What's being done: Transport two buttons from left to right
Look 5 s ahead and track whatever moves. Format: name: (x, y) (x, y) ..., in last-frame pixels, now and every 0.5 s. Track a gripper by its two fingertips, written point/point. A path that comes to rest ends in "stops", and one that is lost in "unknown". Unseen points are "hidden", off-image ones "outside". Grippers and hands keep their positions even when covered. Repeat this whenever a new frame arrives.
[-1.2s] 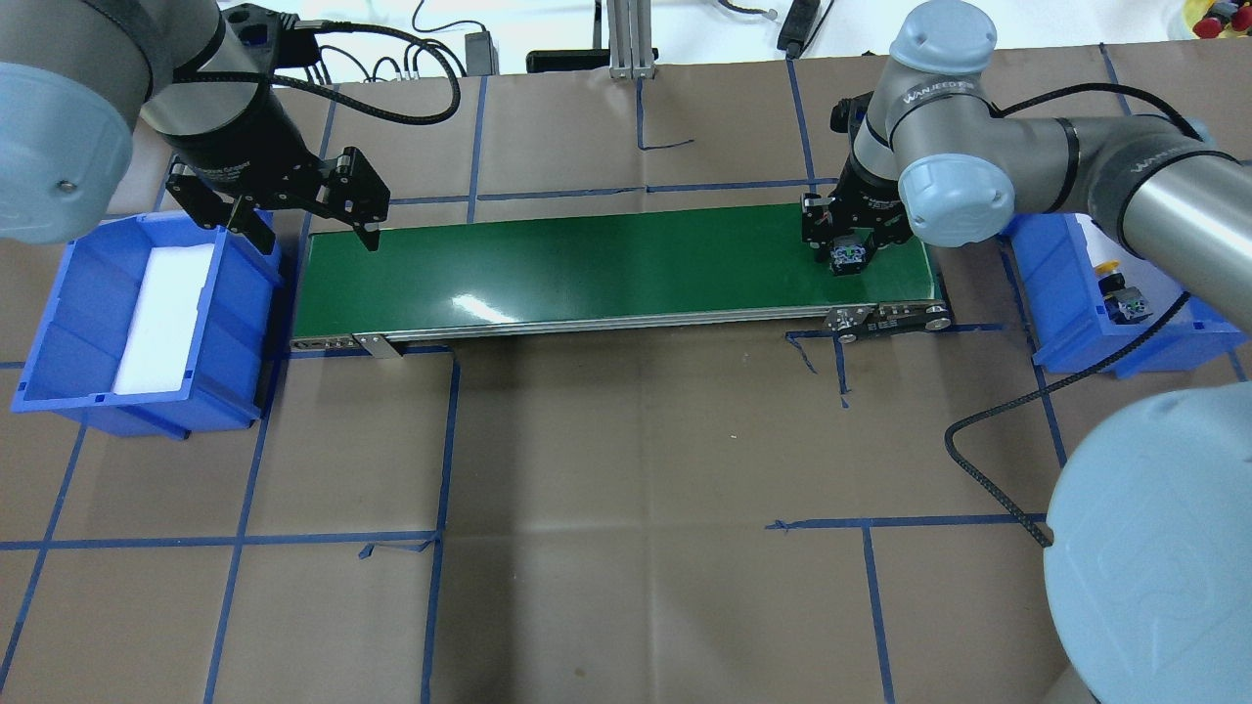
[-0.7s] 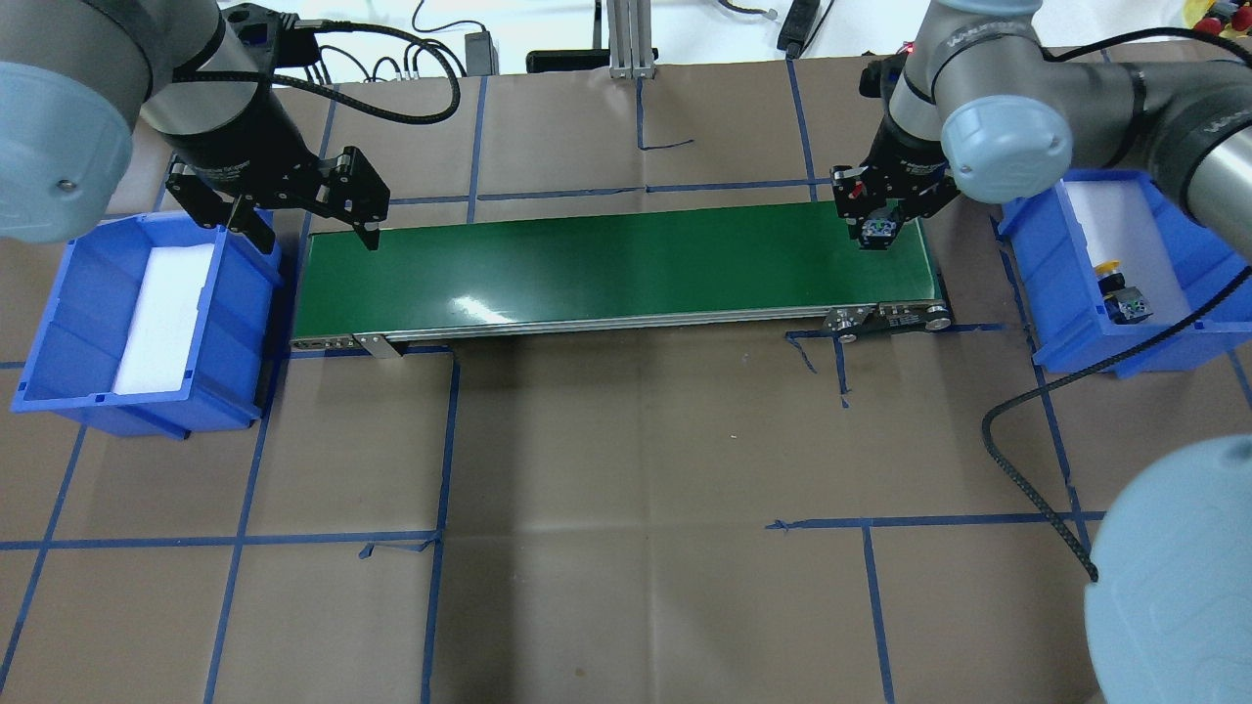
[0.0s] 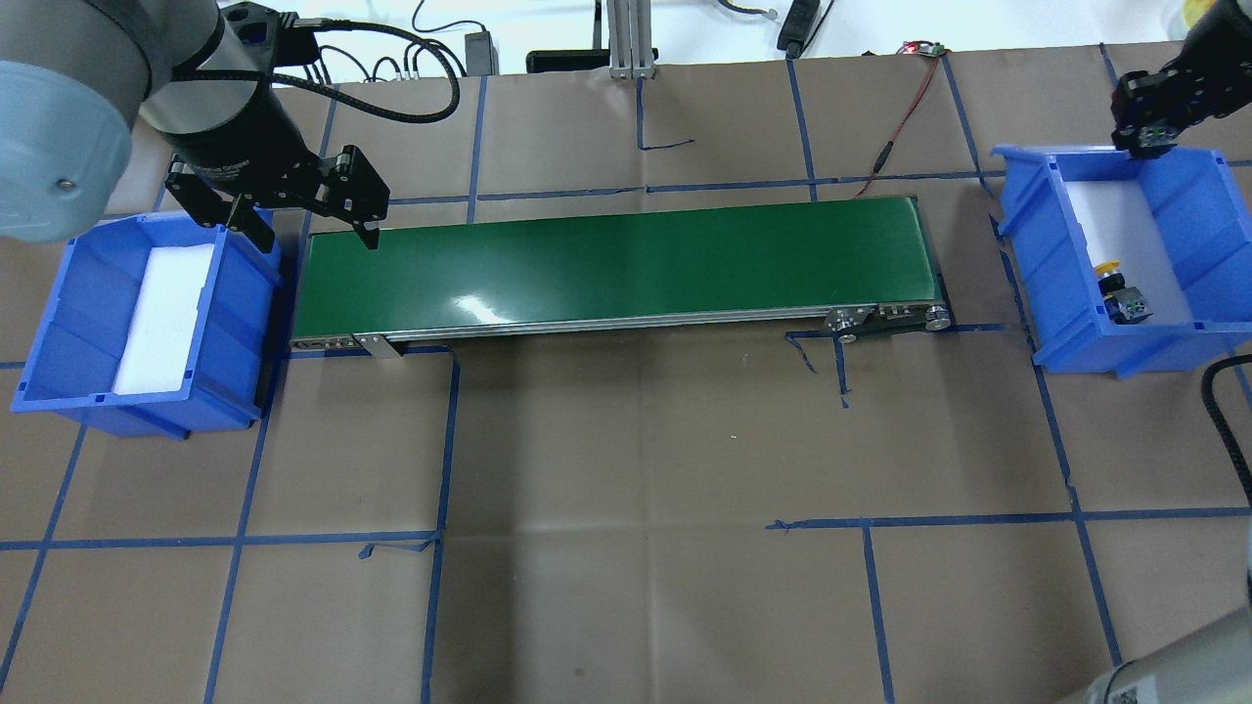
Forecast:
red-capped black push button: (1148, 133) (1156, 165) (1119, 200) (1099, 209) stops
robot's right gripper: (1121, 141)/(1158, 137) (1144, 177)/(1177, 172) (1112, 206)/(1142, 202) (1093, 218)/(1122, 215) (1081, 215)/(1126, 210) (1108, 178)/(1167, 170) (1122, 136)/(1206, 120) (1011, 140)/(1106, 134) (918, 177)/(1023, 182) (859, 222)/(968, 225) (846, 247)/(956, 248)

